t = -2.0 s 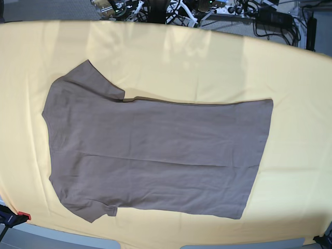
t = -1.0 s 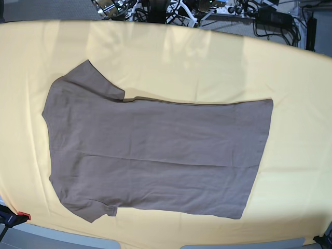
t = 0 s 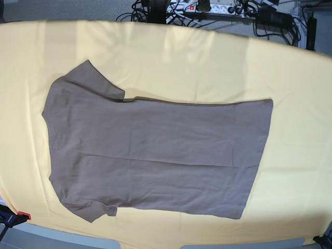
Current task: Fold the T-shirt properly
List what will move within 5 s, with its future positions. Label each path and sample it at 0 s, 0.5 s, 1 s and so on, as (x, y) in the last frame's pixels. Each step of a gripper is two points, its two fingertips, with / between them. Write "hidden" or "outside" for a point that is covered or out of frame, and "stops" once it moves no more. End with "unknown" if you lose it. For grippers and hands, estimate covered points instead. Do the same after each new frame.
grey T-shirt: (149, 148) (149, 148) (149, 148) (149, 148) (149, 148) (149, 149) (149, 149) (148, 151) (143, 143) (138, 118) (139, 99)
robot's left gripper: outside outside (223, 22)/(223, 22) (234, 54)/(234, 53) (251, 91)/(246, 83) (247, 120)/(242, 102) (244, 126)/(240, 109) (251, 114)/(251, 113) (246, 111)/(246, 110) (244, 89)/(244, 88) (250, 46)/(250, 45)
robot's right gripper: outside outside outside (100, 40)/(100, 40) (108, 59)/(107, 60) (104, 56)/(93, 66) (97, 52)/(85, 64) (88, 66)/(87, 67) (65, 67)/(64, 68) (51, 36)/(50, 38) (55, 21)/(54, 22)

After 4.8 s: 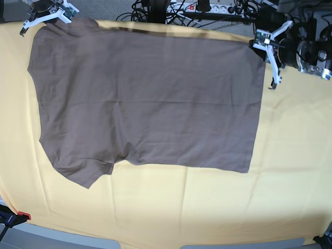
grey T-shirt: (139, 98) (139, 102) (137, 105) (139, 111) (140, 114) stops
robot's left gripper: (249, 50)/(249, 48) (240, 64)/(240, 62) (235, 87)/(235, 86) (241, 104)/(241, 103) (237, 95)/(237, 94) (238, 104)/(238, 103) (239, 106)/(239, 105) (243, 138)/(243, 123) (239, 122)/(241, 105) (249, 115)/(251, 98) (248, 114)/(250, 97)
robot's right gripper: (54, 19)/(53, 20) (62, 44)/(61, 46) (65, 69)/(64, 70) (57, 82)/(56, 83) (56, 85)/(55, 86) (54, 89)/(52, 90) (54, 89)/(53, 90) (56, 87)/(52, 91) (57, 90)/(41, 104) (65, 52)/(52, 68) (46, 53)/(35, 68)

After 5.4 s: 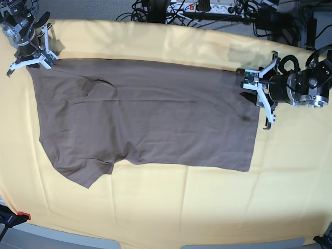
grey T-shirt: (140, 115) (140, 115) (140, 115) (139, 115) (139, 115) (139, 115) (139, 115) (135, 108) (131, 95) (132, 90) (133, 89)
robot's left gripper: (240, 98)/(241, 91) (247, 87)/(249, 68) (251, 90)/(253, 72) (249, 97)/(249, 89) (245, 106)/(245, 91) (247, 102)/(247, 87) (250, 91)/(250, 90) (255, 85)/(255, 84) (252, 70)/(252, 68) (252, 70)/(252, 60) (263, 68)/(263, 50)
robot's right gripper: (39, 57)/(38, 58) (40, 57)/(35, 63) (40, 58)/(34, 64) (40, 58)/(34, 64) (39, 58)/(34, 64) (39, 57)/(33, 64) (34, 65)/(32, 67) (30, 48)/(28, 50) (25, 30)/(24, 32) (28, 27)/(17, 44) (37, 36)/(23, 54)

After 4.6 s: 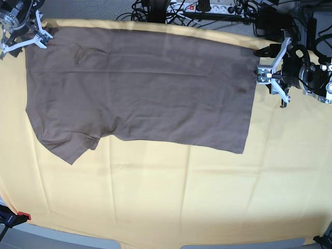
robot's left gripper: (254, 73)/(254, 56) (265, 68)/(265, 50) (267, 69)/(268, 51) (268, 74)/(268, 56) (265, 131)/(257, 117) (268, 139)/(259, 136) (243, 145)/(234, 144) (234, 145)/(228, 144) (250, 156)/(243, 154) (238, 155)/(230, 154) (229, 150)/(226, 149)
robot's right gripper: (30, 31)/(18, 48) (33, 37)/(19, 55) (13, 42)/outside outside (2, 87)/outside (4, 87)/outside (5, 87)/outside (27, 92)/(8, 103) (30, 92)/(10, 102) stops

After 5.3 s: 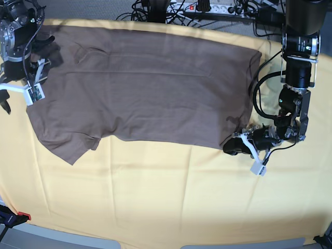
grey T-shirt: (133, 89) (133, 89) (133, 89) (133, 92) (133, 106) (132, 116) (132, 109) (132, 102) (132, 98) (130, 96) (130, 94)
robot's left gripper: (231, 152)/(230, 152) (231, 155)/(230, 154) (231, 154)/(230, 154) (231, 155)/(230, 155) (236, 171)/(235, 171) (226, 171)/(225, 171) (220, 148)/(219, 148) (228, 144)/(228, 143) (229, 144)/(229, 143) (246, 119)/(245, 118) (247, 122)/(240, 112)
robot's right gripper: (31, 102)/(10, 111) (52, 130)/(32, 136) (52, 141)/(37, 140) (54, 143)/(52, 143) (40, 161)/(38, 161) (47, 161)/(45, 161) (49, 146)/(48, 146) (42, 139)/(41, 139) (43, 120)/(42, 121) (39, 116)/(38, 117) (48, 109)/(37, 115)

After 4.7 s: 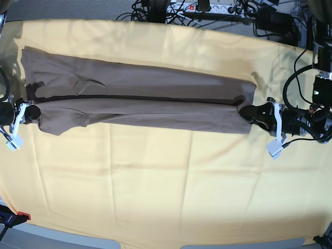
robot's left gripper: (243, 118)/(242, 117) (247, 122)/(240, 112) (247, 122)/(240, 112) (247, 122)/(240, 112) (247, 122)/(240, 112) (255, 136)/(248, 126) (295, 170)/(287, 162) (299, 156)/(290, 150) stops
robot's right gripper: (41, 115)/(39, 116) (48, 123)/(37, 128) (52, 126)/(50, 127) (61, 118)/(60, 118) (58, 83)/(58, 84) (52, 79)/(46, 87) (44, 115)/(43, 116) (58, 90)/(57, 90) (58, 94)/(57, 94) (51, 93)/(51, 93) (51, 84)/(50, 85)

